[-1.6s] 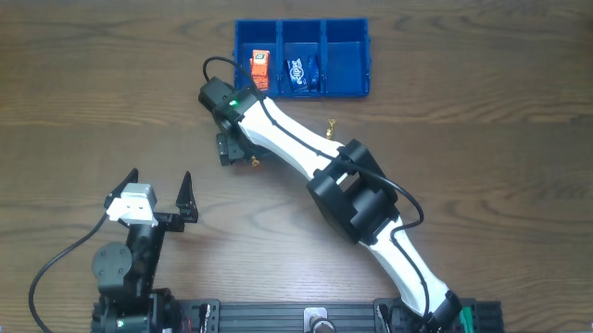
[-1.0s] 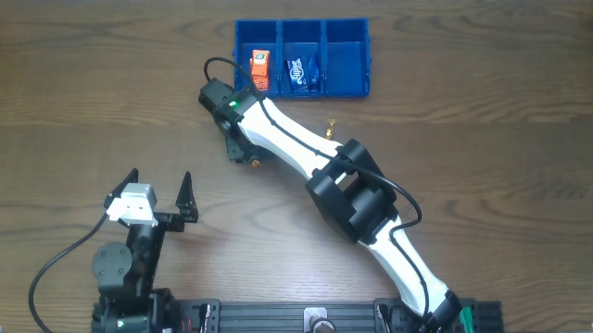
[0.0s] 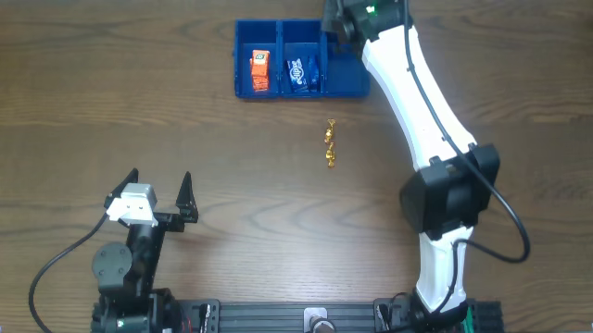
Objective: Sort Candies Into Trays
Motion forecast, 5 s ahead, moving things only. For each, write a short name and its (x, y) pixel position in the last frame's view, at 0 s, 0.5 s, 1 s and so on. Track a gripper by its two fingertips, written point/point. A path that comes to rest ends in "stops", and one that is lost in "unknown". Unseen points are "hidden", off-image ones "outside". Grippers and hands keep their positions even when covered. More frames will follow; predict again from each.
robot's right gripper: (348, 9)/(355, 10) (346, 23)/(353, 23) (327, 31)/(369, 34) (306, 101)/(352, 99) (307, 160)/(349, 158) (314, 159)/(355, 160) (313, 153)/(349, 155) (317, 153)/(342, 154) (322, 154)/(337, 155) (328, 154)/(332, 155) (335, 21)/(341, 22)

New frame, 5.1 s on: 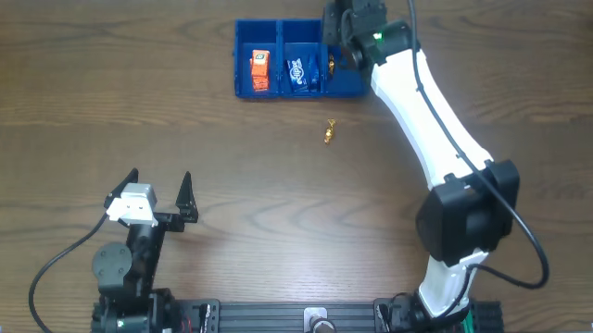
robot's right gripper: (341, 12)/(347, 13) (333, 44)/(355, 44) (325, 60)/(369, 59) (307, 121)/(350, 121) (309, 133)/(349, 134) (312, 131)/(351, 135) (324, 132)/(336, 133) (326, 118)/(330, 119) (356, 15)/(361, 15) (338, 39)/(368, 40) (328, 43)/(372, 43)

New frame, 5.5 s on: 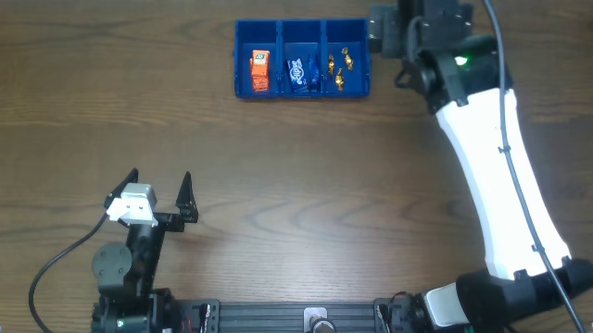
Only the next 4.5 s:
robot's right gripper: (383, 15)/(443, 15) (447, 72)/(511, 83) (457, 144)/(516, 156) (419, 163)/(471, 163) (414, 168)/(464, 169) stops

